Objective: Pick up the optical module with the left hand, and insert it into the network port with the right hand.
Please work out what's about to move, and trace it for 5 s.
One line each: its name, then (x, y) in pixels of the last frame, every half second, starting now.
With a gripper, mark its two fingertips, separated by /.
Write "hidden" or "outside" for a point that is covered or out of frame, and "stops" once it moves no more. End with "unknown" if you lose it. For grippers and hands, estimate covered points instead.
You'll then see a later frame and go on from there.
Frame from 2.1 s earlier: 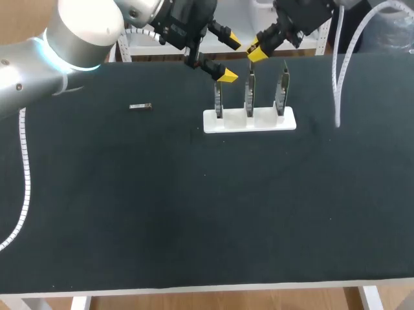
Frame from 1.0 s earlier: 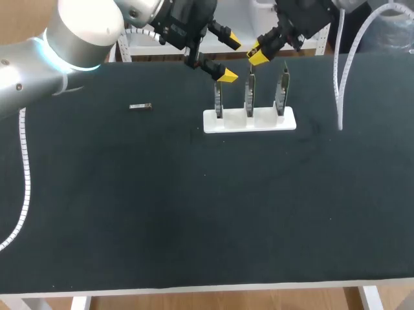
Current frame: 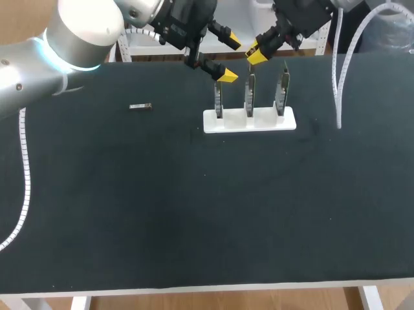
small silver optical module: (251, 61) (252, 51) (252, 53) (252, 55) (252, 58) stops
robot's right gripper: (250, 59)/(249, 56) (250, 49)/(249, 45) (250, 51)/(249, 47) (251, 53)/(250, 49) (252, 57)/(252, 53) (251, 61)/(250, 57) (253, 62)/(252, 58) (251, 59)/(250, 55) (250, 62)/(249, 58) (252, 60)/(251, 57) (249, 58)/(249, 55)

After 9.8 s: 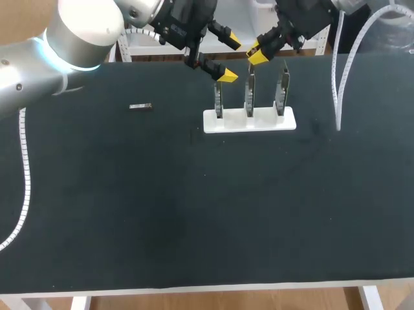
small silver optical module: (252, 61) (252, 62) (252, 62) (252, 62) (252, 63) (252, 65) (252, 67) stops
robot's right gripper: (251, 60)/(250, 56) (252, 58)/(251, 54) (250, 61)/(249, 57) (251, 58)/(250, 54) (251, 60)/(250, 57) (251, 62)/(250, 58) (251, 65)/(250, 61) (250, 69)/(249, 66) (252, 73)/(248, 58) (253, 77)/(247, 54) (257, 62)/(249, 37)

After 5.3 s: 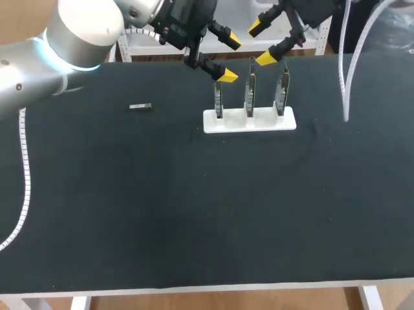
robot's right gripper: (258, 61)/(251, 35) (256, 54)/(253, 43) (255, 49)/(255, 49) (254, 51)/(254, 51) (252, 54)/(252, 54) (251, 57)/(251, 57) (250, 59)/(250, 59) (252, 63)/(252, 63) stops

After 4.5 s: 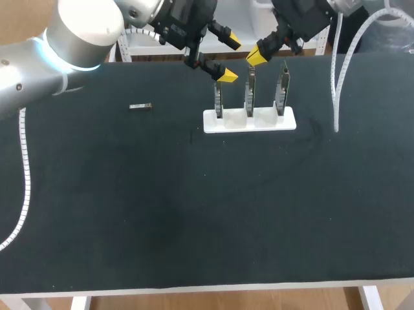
robot's right gripper: (250, 61)/(250, 61) (249, 63)/(249, 63) (249, 65)/(249, 65) (249, 64)/(249, 64) (253, 51)/(253, 51) (270, 49)/(270, 49) (296, 47)/(296, 47) (300, 49)/(300, 48) (302, 56)/(296, 36) (302, 57)/(295, 32) (317, 67)/(309, 41)

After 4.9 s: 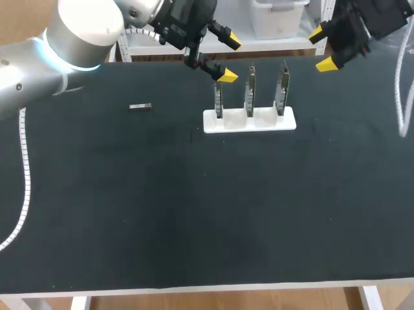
robot's left gripper: (239, 48)/(235, 77) (239, 48)/(235, 77) (239, 48)/(235, 77) (239, 48)/(235, 77) (238, 47)/(233, 76) (192, 47)/(186, 76) (173, 62)/(168, 92) (173, 62)/(168, 92) (133, 75)/(133, 101) (130, 92)/(131, 116) (128, 91)/(130, 116)
robot's right gripper: (317, 66)/(310, 41) (314, 68)/(305, 42) (312, 70)/(302, 45) stops

